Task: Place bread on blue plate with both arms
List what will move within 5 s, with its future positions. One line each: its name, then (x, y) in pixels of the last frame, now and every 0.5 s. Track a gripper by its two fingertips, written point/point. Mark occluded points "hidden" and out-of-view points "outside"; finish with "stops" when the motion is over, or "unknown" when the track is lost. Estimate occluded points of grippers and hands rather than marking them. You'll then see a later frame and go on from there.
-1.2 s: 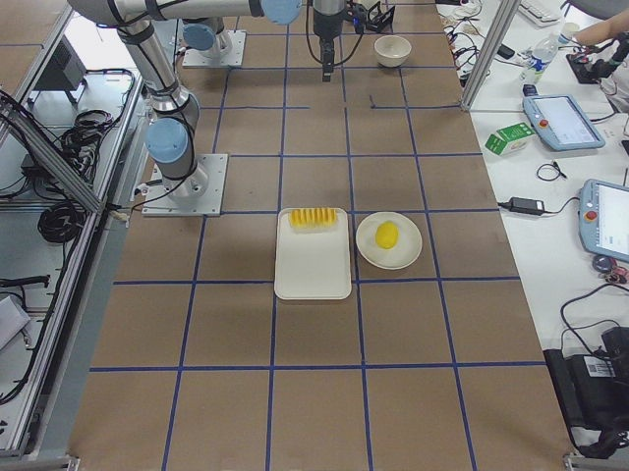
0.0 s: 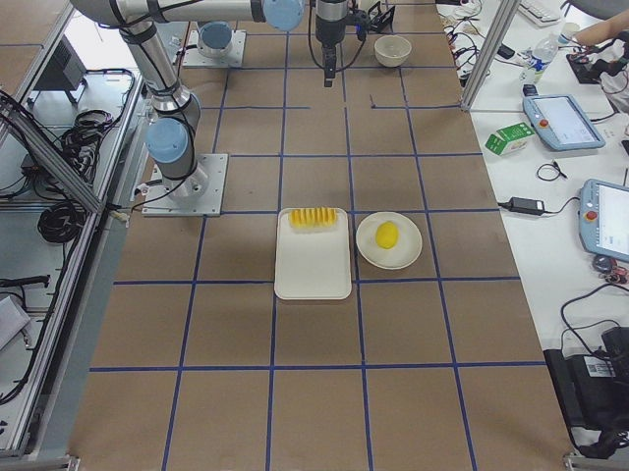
yellow ridged bread: (313, 217) (313, 217) (313, 217) (313, 217) (313, 217) (313, 217) (313, 217) (314, 217) (319, 213) (338, 189) (352, 151)
blue plate: hidden hidden hidden (331, 1) (331, 1) (331, 1) hidden hidden (317, 13) (330, 50) (338, 82)
right gripper: (328, 87)/(328, 82) (328, 124)/(328, 118) (327, 161)/(327, 154) (326, 193)/(326, 186) (325, 210)/(325, 201) (323, 227)/(323, 217) (323, 228)/(323, 218) (323, 228)/(323, 218) (329, 218)/(329, 211) (350, 193)/(350, 186) (364, 154)/(364, 147)
left gripper: outside outside outside outside outside outside outside outside outside (337, 52)/(337, 48) (339, 68)/(339, 64)

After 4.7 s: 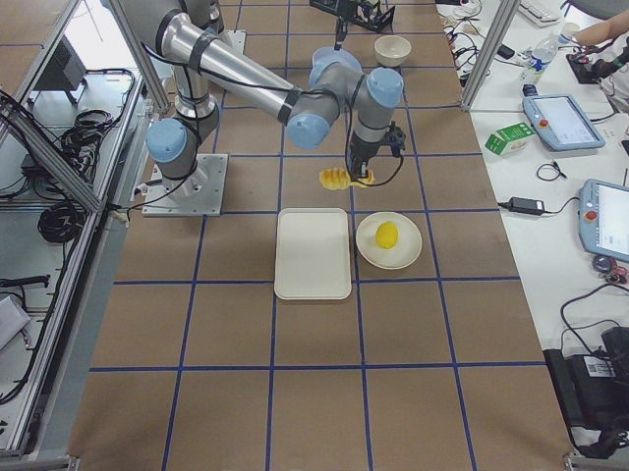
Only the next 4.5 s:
yellow ridged bread: (346, 179) (357, 129) (356, 113) (353, 101) (349, 95) (345, 99) (341, 104) stops
blue plate: (335, 67) (340, 95) (341, 100) stops
right gripper: (360, 182)/(360, 175) (368, 132)/(368, 125) (365, 116)/(365, 109) (361, 104)/(361, 97) (357, 98)/(357, 92) (354, 102)/(354, 96) (350, 106)/(350, 101) (347, 103)/(347, 97) (343, 98)/(343, 92) (340, 93)/(340, 87)
left gripper: (337, 52)/(337, 48) (341, 80)/(341, 76) (342, 77)/(342, 73) (343, 69)/(343, 65) (343, 65)/(343, 60) outside outside outside outside outside

